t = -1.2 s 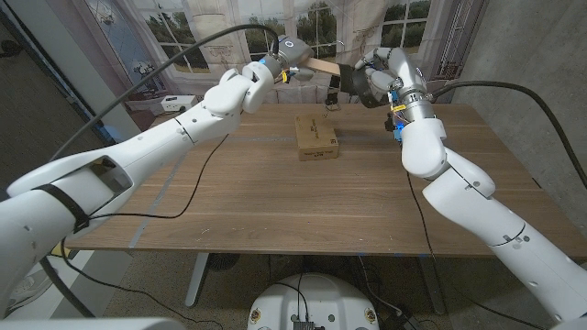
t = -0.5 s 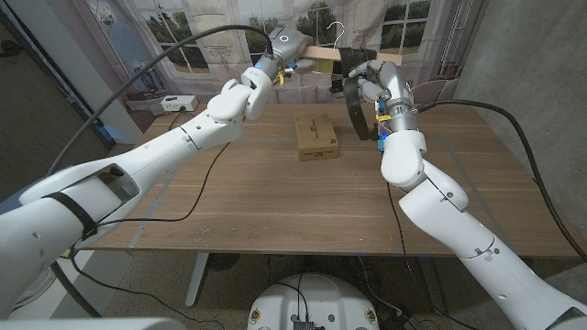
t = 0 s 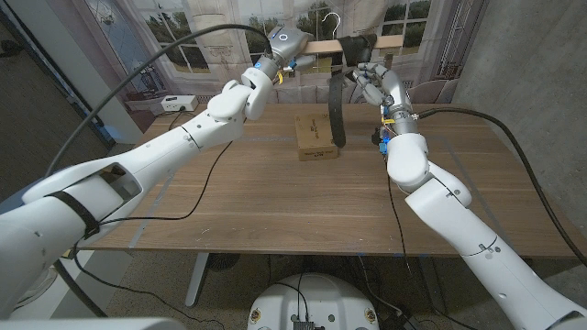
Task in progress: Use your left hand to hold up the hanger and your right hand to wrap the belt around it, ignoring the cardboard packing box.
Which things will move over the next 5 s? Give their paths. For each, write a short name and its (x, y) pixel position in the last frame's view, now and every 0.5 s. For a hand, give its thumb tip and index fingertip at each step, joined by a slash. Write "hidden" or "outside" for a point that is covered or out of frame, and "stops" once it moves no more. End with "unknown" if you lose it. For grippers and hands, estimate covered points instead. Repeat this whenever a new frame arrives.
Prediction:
wooden clip hanger: (340, 49) (342, 49) (339, 51) (336, 53) (327, 57) (318, 72) (311, 86) (304, 99) (297, 111) (293, 117) (293, 123)
black belt: (347, 74) (376, 76) (371, 76) (369, 75) (361, 77) (350, 88) (338, 99) (322, 113) (319, 117) stops
left robot hand: (316, 58)/(310, 46) (317, 59)/(311, 47) (315, 60)/(309, 48) (312, 61)/(306, 49) (305, 67)/(300, 55) (297, 81)/(291, 69) (290, 95)/(283, 83) (284, 106)/(278, 96) (277, 116)/(273, 107) (277, 123)/(272, 113) (282, 131)/(278, 120)
right robot hand: (354, 73)/(359, 66) (367, 73)/(371, 62) (405, 51)/(413, 48) (429, 41)/(435, 30) (423, 38)/(432, 24) (418, 38)/(427, 24) (414, 39)/(422, 25) (412, 40)/(419, 26) stops

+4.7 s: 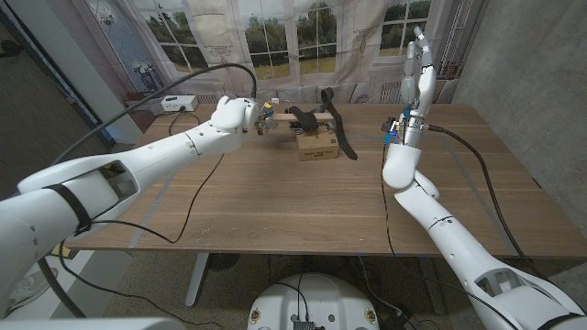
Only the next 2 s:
wooden clip hanger: (293, 119) (292, 126) (284, 130) (277, 130) (265, 138)
black belt: (320, 118) (320, 117) (309, 114) (305, 119) (296, 128)
left robot hand: (277, 125)/(272, 115) (284, 133)/(280, 120) (287, 129)/(279, 111) (291, 114)/(278, 91) (287, 93)/(276, 69)

